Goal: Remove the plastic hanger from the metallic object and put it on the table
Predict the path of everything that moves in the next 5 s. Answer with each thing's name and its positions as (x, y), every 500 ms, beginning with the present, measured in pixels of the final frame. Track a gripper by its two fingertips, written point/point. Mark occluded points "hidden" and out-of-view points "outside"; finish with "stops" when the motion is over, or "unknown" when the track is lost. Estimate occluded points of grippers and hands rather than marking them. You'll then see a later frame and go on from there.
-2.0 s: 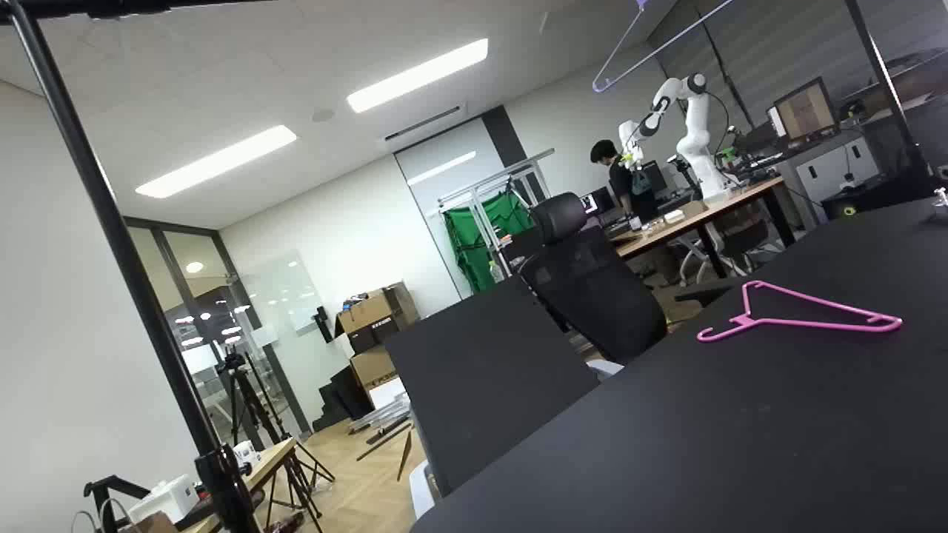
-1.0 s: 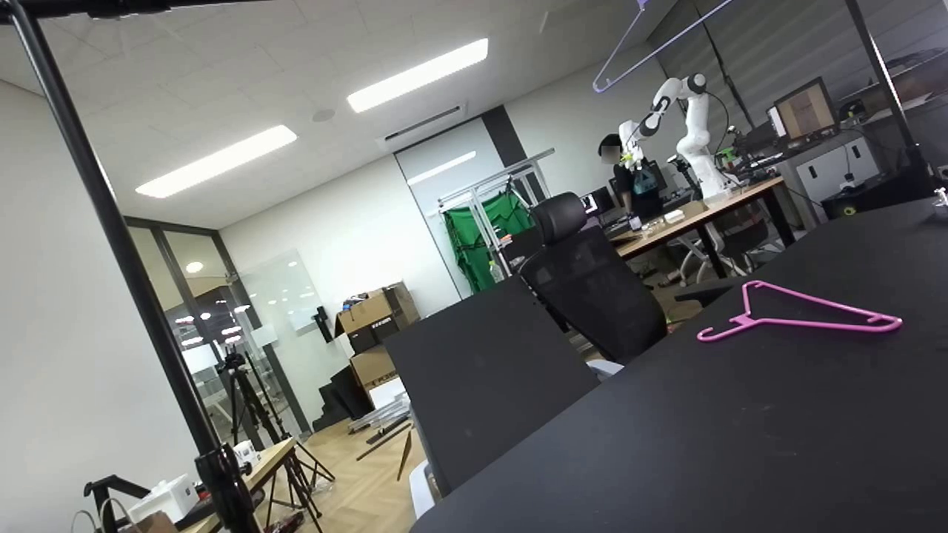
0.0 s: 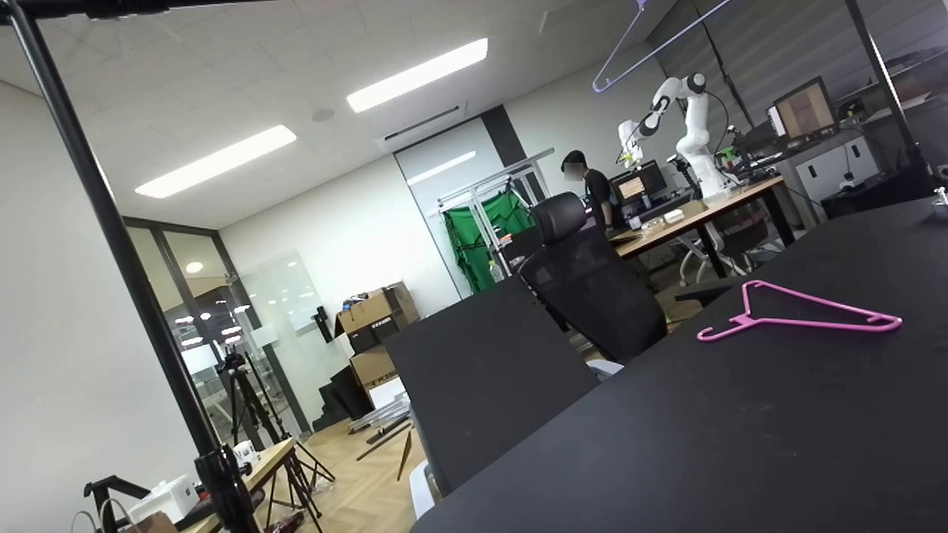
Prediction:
purple plastic hanger: (664, 27) (664, 27) (664, 27) (664, 27) (664, 27) (664, 27) (664, 26) (665, 26) (664, 24) (653, 16) (647, 10)

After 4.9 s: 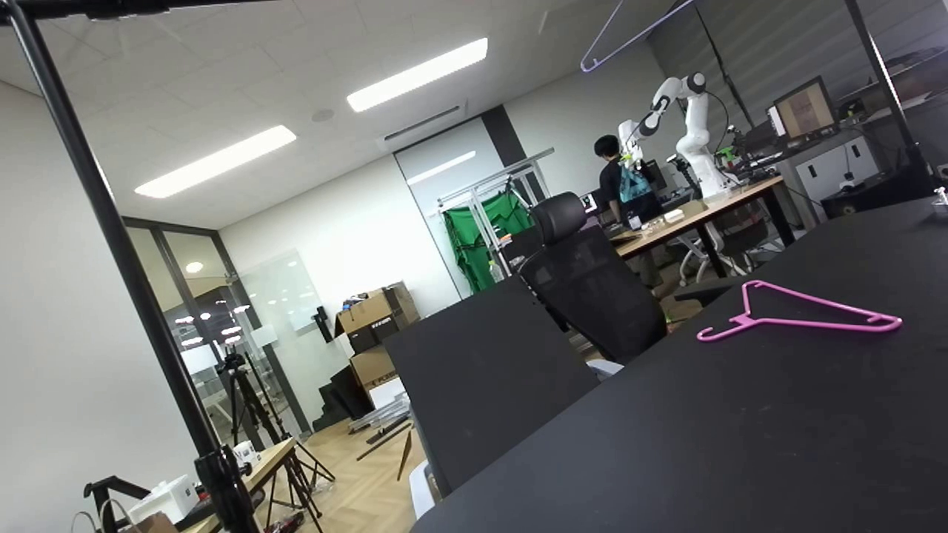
purple plastic hanger: (646, 10) (656, 9) (660, 7) (664, 6) (666, 4) (665, 1) (674, 2) (689, 5) (704, 7) (708, 21) (711, 24)

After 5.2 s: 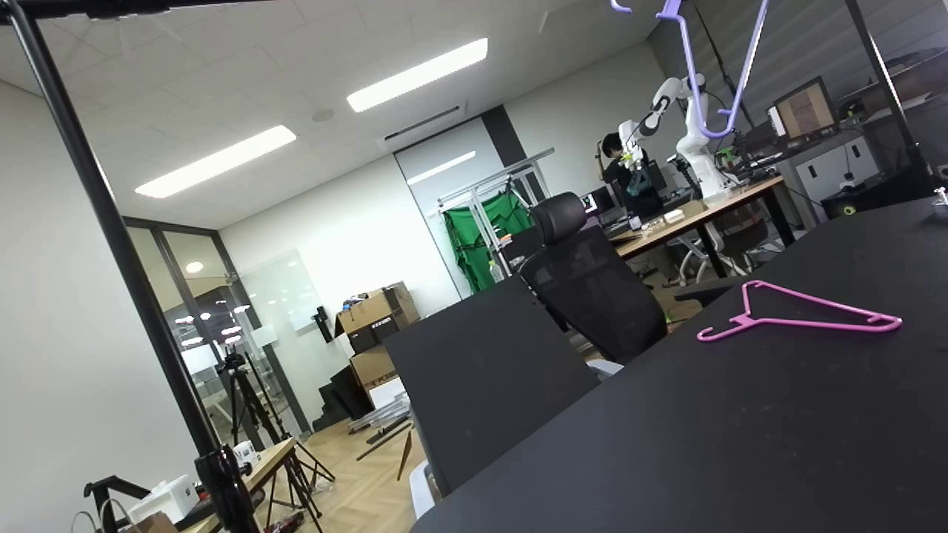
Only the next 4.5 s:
purple plastic hanger: (713, 24) (714, 46) (711, 114) (721, 143) (722, 142) (729, 168) (746, 251) (763, 335) (785, 396) (812, 420)
robot gripper: outside (683, 33)/(674, 28) (675, 102)/(667, 98) (687, 127)/(680, 123) (688, 126)/(681, 121) (693, 150)/(686, 145) (709, 224)/(702, 219) (725, 299)/(718, 293) (732, 340)/(721, 335) (727, 332)/(707, 330)

